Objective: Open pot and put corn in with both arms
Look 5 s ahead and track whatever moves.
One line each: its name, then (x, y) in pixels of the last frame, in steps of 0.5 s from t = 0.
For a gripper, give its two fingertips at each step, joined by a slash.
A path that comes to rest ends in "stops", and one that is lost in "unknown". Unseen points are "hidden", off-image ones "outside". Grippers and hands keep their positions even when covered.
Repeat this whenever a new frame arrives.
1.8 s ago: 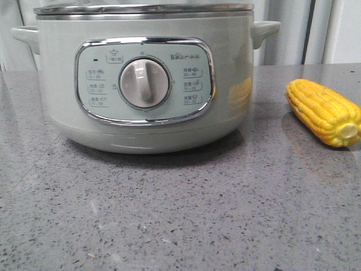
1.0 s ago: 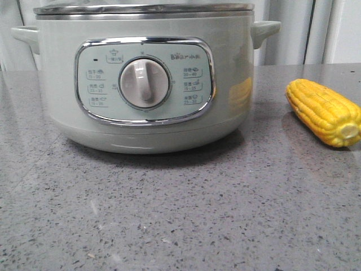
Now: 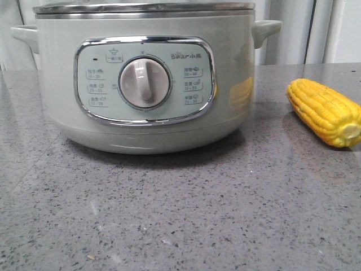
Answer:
yellow corn cob: (325, 112) (325, 112) (325, 112) (325, 112) (325, 112) (325, 112) (325, 112) (325, 112) (325, 112) (318, 111) (322, 102)
right gripper: outside outside outside outside outside outside outside outside (325, 82)/(360, 76) (318, 119)/(359, 106) (333, 110)/(360, 99)

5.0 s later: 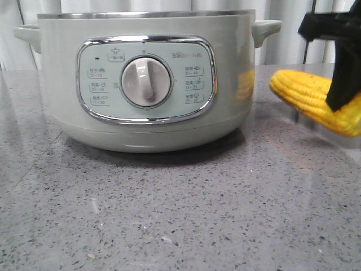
yellow corn cob: (322, 102) (355, 2) (296, 8) (237, 14) (178, 20) hidden hidden hidden hidden hidden hidden
right gripper: (333, 110)/(360, 99) outside outside outside (179, 38)/(203, 30) (167, 38)/(205, 34) (165, 37)/(206, 34) outside outside outside outside

